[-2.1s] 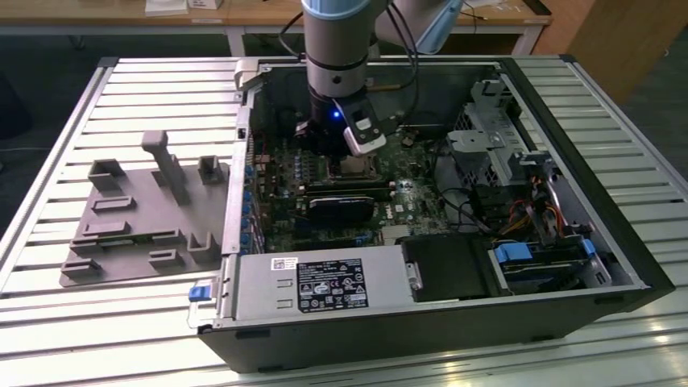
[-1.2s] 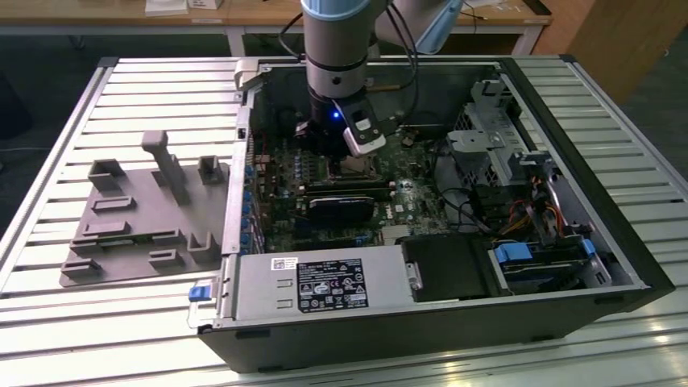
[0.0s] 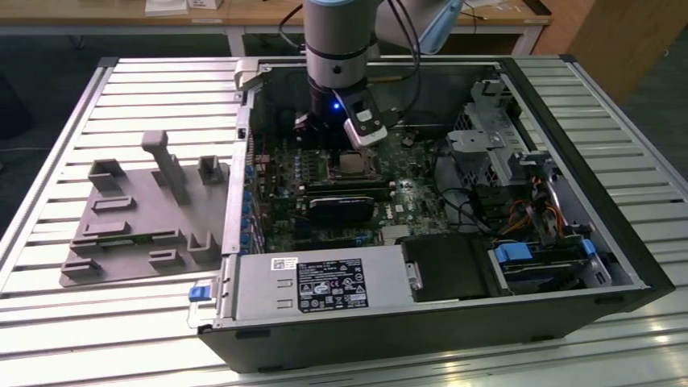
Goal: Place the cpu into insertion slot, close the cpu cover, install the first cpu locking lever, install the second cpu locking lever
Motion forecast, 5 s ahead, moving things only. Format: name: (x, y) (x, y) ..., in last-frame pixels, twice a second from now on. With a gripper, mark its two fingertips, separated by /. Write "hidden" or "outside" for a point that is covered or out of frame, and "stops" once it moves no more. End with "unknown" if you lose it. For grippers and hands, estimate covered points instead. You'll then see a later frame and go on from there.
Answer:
gripper: (335, 166)/(335, 166) (339, 166)/(339, 166) (349, 165)/(349, 165) (351, 165)/(351, 165) (352, 161)/(351, 161) (352, 156)/(352, 156) stops

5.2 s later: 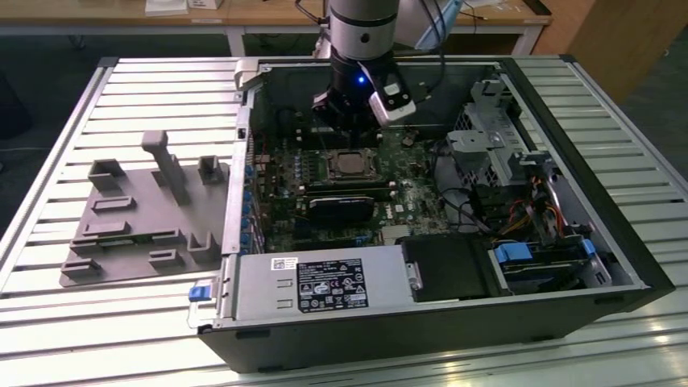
gripper: (353, 150)/(353, 150) (353, 149)/(353, 149) (351, 149)/(350, 149) (344, 149)/(343, 149) (338, 150)/(337, 150) (332, 150)/(332, 150) (325, 150)/(325, 150) (318, 150)/(318, 150) (315, 149)/(314, 149) (313, 144)/(312, 144) (311, 138)/(310, 138)

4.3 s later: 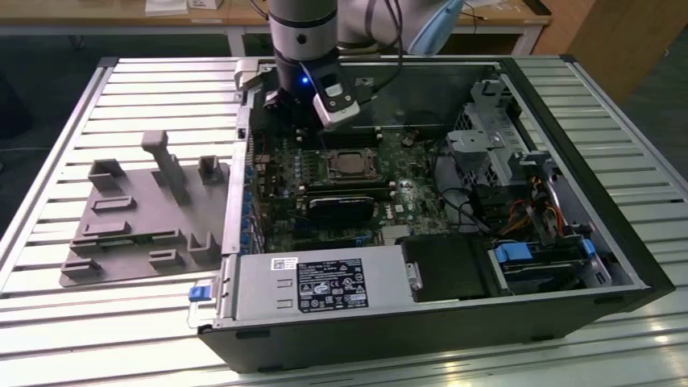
metal CPU locking lever: (323, 141) (323, 141) (323, 141) (323, 141) (323, 141) (323, 140) (324, 140) (328, 138) (340, 141) stops
gripper: (313, 146)/(313, 146) (311, 140)/(311, 140) (310, 134)/(309, 134) (309, 129)/(308, 129) (309, 130)/(308, 130) (310, 130)/(309, 130) (315, 130)/(315, 130) (323, 130)/(323, 130) (333, 129)/(333, 129) stops

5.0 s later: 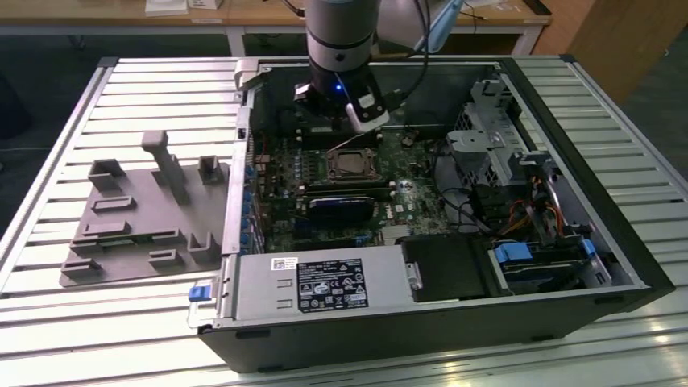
gripper: (337, 130)/(336, 130) (340, 131)/(340, 131) (345, 132)/(345, 132) (346, 134)/(346, 134) (348, 136)/(348, 136) (349, 137)/(349, 137) stops

